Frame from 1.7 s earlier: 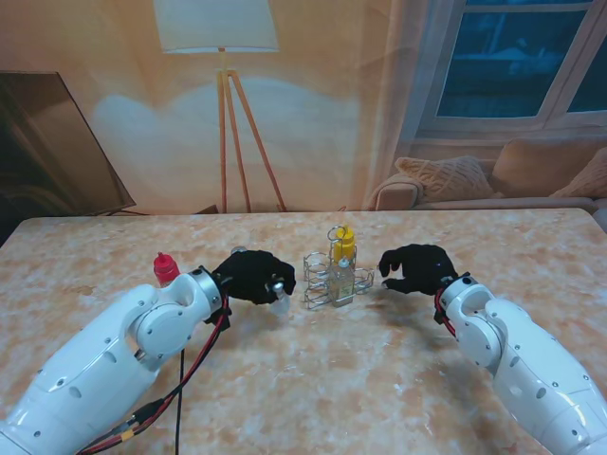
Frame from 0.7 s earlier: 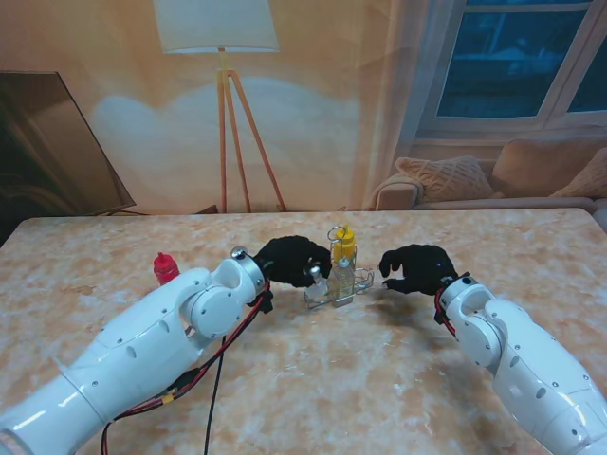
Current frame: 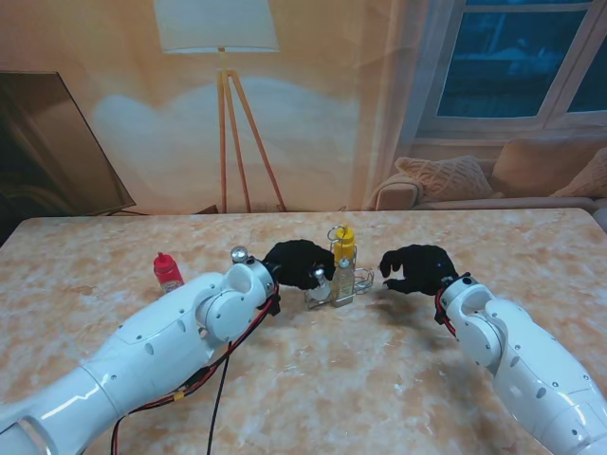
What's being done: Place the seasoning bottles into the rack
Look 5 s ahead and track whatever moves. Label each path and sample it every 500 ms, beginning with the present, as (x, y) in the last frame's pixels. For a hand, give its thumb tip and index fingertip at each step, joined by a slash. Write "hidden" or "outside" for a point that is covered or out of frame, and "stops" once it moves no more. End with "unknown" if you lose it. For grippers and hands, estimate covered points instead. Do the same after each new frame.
left hand: (314, 285)/(330, 279) (314, 288)/(330, 282) (314, 291)/(329, 284) (314, 292)/(329, 285) (318, 289)/(331, 277) (312, 280)/(325, 267) (302, 266)/(311, 251) (285, 261)/(295, 247) (275, 271)/(287, 255) (262, 274)/(278, 255) (249, 275)/(268, 261)

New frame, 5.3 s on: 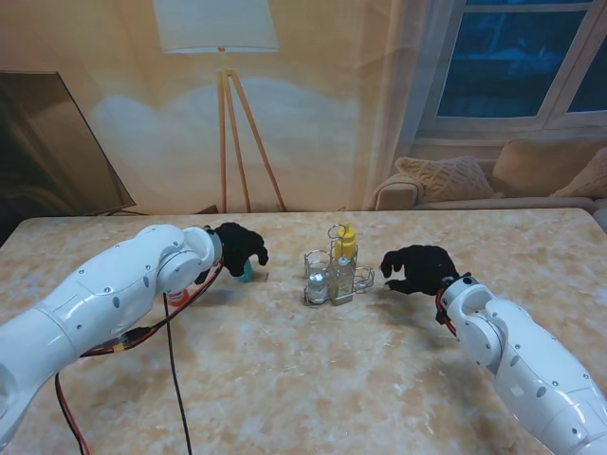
blue shaker: (242, 264) (242, 264) (242, 264) (242, 264) (244, 263) (247, 264) (247, 264) (248, 264) (252, 265) (257, 265) (270, 271)
left hand: (241, 275)/(263, 264) (237, 274)/(260, 265) (237, 274)/(259, 266) (237, 271)/(258, 265) (240, 268)/(255, 264) (242, 269)/(257, 264) (242, 271)/(259, 266) (242, 271)/(258, 268) (245, 272)/(259, 269) (249, 271)/(264, 269) (261, 276)/(277, 274)

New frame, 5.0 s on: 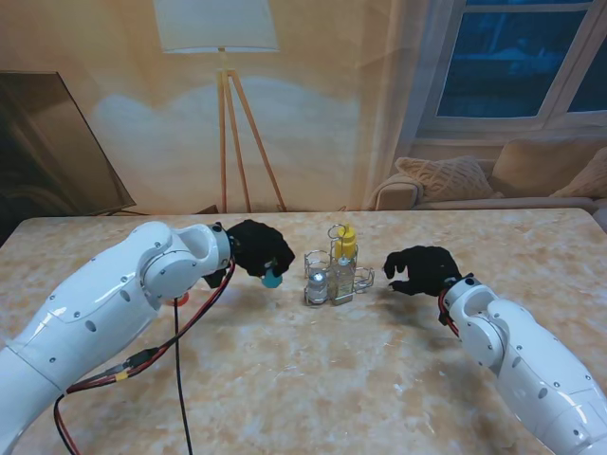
blue shaker: (270, 271) (290, 279) (319, 289) (346, 279) (367, 270) (376, 264) (378, 260) (376, 261) (375, 263) (372, 263) (370, 266)
left hand: (261, 276)/(277, 274) (281, 280)/(297, 281) (308, 288)/(325, 290) (336, 278)/(353, 280) (358, 269)/(375, 271) (369, 264)/(384, 264) (371, 262)/(387, 261) (370, 263)/(385, 263) (369, 265)/(384, 265) (367, 265)/(381, 265) (365, 268)/(379, 268)
right hand: (389, 285)/(390, 277) (391, 284)/(392, 276) (395, 283)/(396, 275) (396, 283)/(397, 275) (397, 283)/(398, 275) (399, 283)/(400, 275) (401, 283)/(402, 275) stops

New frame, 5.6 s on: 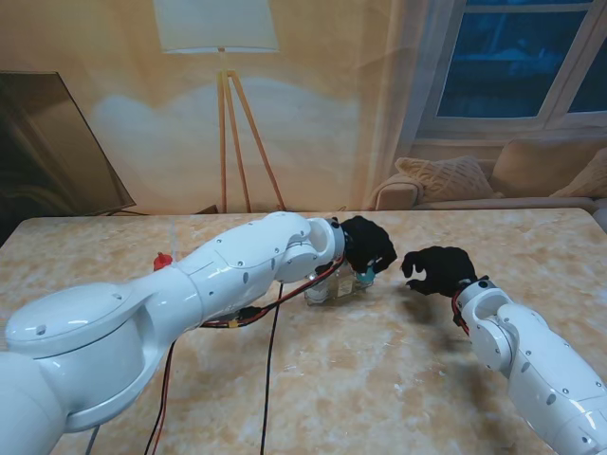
left hand: (362, 272)/(377, 271) (363, 275)/(376, 273) (362, 275)/(376, 273) (361, 276)/(374, 274) (361, 277)/(374, 275) (362, 278)/(376, 274) (363, 279)/(378, 272) (363, 282)/(377, 273) (366, 282)/(383, 273) (374, 280)/(391, 270) (370, 268)/(386, 256)

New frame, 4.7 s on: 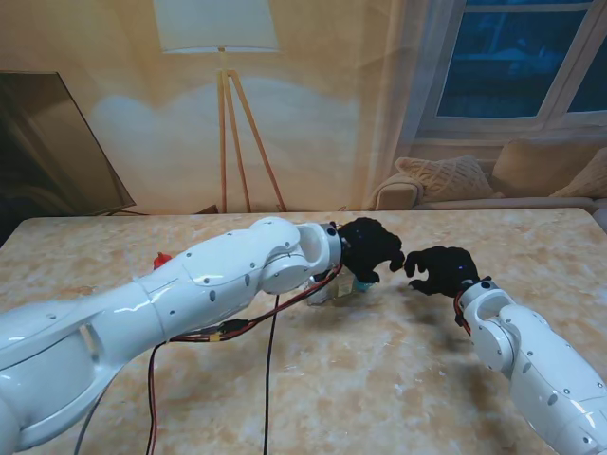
left hand: (377, 280)/(394, 269) (355, 257)/(370, 244) (293, 229)/(305, 215) (220, 221)/(235, 205) (169, 227)/(192, 201) (147, 242)/(173, 212) (148, 260)/(174, 229) (161, 276)/(187, 244) (165, 281)/(191, 251) (167, 281)/(187, 262) (169, 281)/(184, 267)

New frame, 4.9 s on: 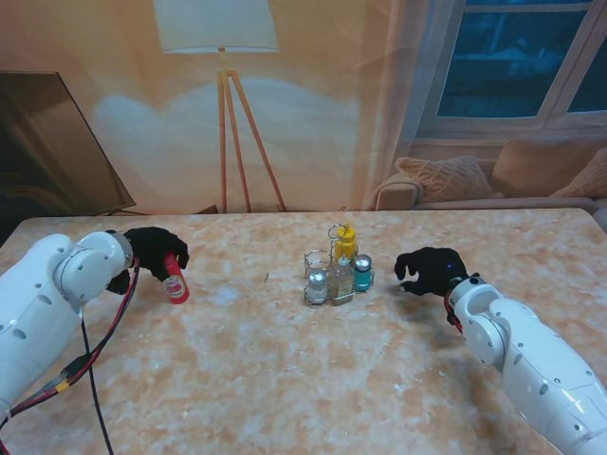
red ketchup bottle: (173, 277) (178, 276) (190, 274) (217, 261) (251, 246) (281, 241) (293, 235) (305, 229) (314, 230) (316, 235) (318, 238)
left hand: (168, 281)/(183, 266) (173, 283)/(188, 268) (185, 279)/(200, 264) (213, 266)/(228, 251) (250, 250)/(265, 236) (280, 244)/(294, 232) (293, 239)/(308, 226) (305, 233)/(319, 220) (314, 233)/(327, 220) (316, 239)/(329, 224) (319, 242)/(331, 227)

